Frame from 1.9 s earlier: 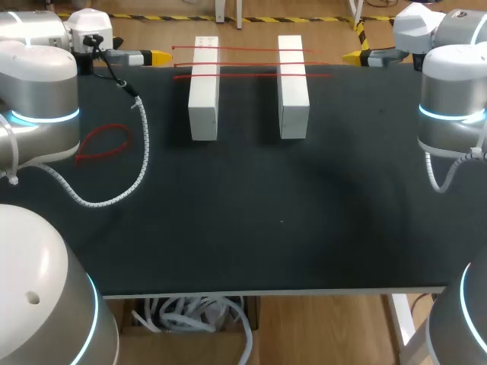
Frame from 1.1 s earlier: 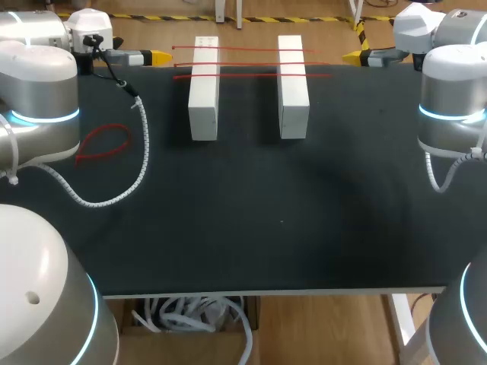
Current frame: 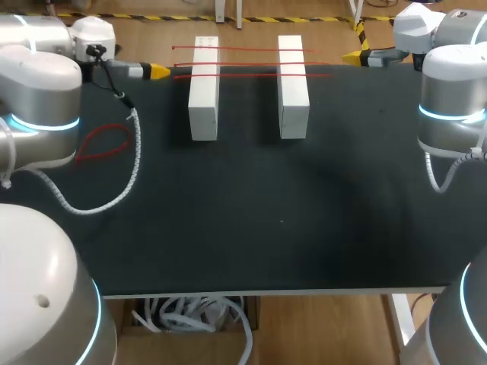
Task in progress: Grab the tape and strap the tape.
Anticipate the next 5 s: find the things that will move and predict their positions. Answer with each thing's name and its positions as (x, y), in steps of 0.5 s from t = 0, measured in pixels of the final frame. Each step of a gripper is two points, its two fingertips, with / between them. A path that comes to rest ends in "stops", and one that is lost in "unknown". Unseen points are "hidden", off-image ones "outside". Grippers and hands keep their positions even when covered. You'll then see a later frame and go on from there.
left gripper: (170, 72)/(125, 48) (174, 89)/(145, 56) (175, 85)/(157, 59) (177, 80)/(169, 62) (178, 78)/(175, 65) (178, 79)/(177, 67) (181, 80)/(179, 69) (183, 82)/(180, 71) (181, 84)/(180, 73) (180, 81)/(179, 76) (180, 78)/(180, 73)

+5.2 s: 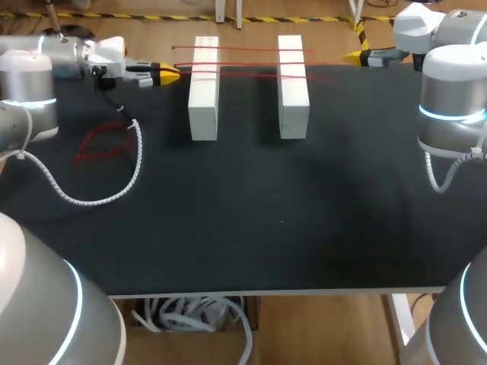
red zip tie: (254, 75) (257, 66) (266, 36) (266, 5) (272, 2) (271, 3) (265, 2) stops
left gripper: (180, 77)/(180, 72) (185, 55)/(184, 50) (199, 18)/(198, 14) outside outside outside outside outside outside outside outside
right gripper: (342, 58)/(396, 40) (342, 58)/(396, 40) (342, 58)/(396, 40) (342, 58)/(396, 40) (342, 58)/(396, 40) (342, 58)/(396, 40) (342, 58)/(396, 40) (348, 45)/(400, 37) (354, 32)/(405, 34) (357, 18)/(398, 41) (358, 3)/(383, 54)

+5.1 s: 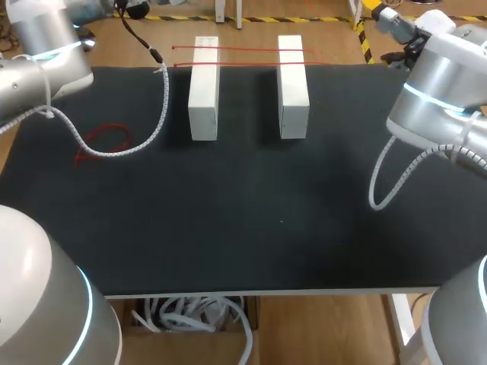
right gripper: (358, 0)/(380, 57) (349, 0)/(336, 60) (361, 0)/(331, 50) (370, 0)/(326, 44) (373, 0)/(320, 47) (375, 0)/(331, 41) (372, 0)/(332, 41) (364, 4)/(339, 34) (356, 11)/(349, 18) (352, 12)/(349, 16) (348, 12)/(345, 16)

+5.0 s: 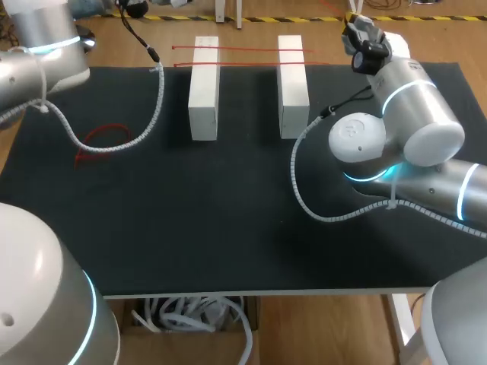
red zip tie: (269, 1) (272, 0) hidden hidden (274, 2) (272, 11) (273, 25) (277, 34) (278, 38) (280, 40) (281, 40)
right gripper: (348, 12)/(345, 16) (349, 17)/(346, 21) (356, 19)/(353, 23) (352, 16)/(349, 20) (349, 16)/(346, 19) (349, 16)/(346, 20) (349, 15)/(346, 19) (347, 15)/(344, 19) (347, 14)/(345, 18) (349, 12)/(347, 16) (352, 7)/(350, 11)

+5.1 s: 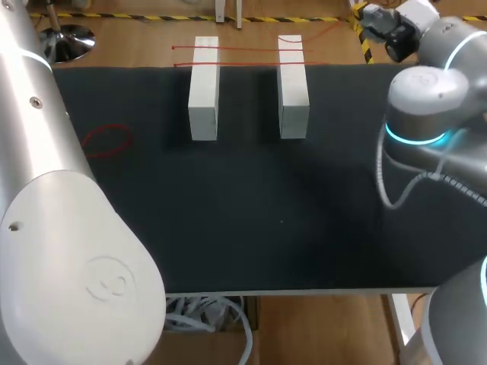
red zip tie: (282, 40) (283, 40) (285, 41) (287, 41) (291, 40) (293, 40) (294, 38) hidden hidden hidden hidden
right gripper: (353, 6)/(351, 10) (350, 2)/(348, 5) (347, 0)/(346, 1) outside outside outside outside outside outside outside outside

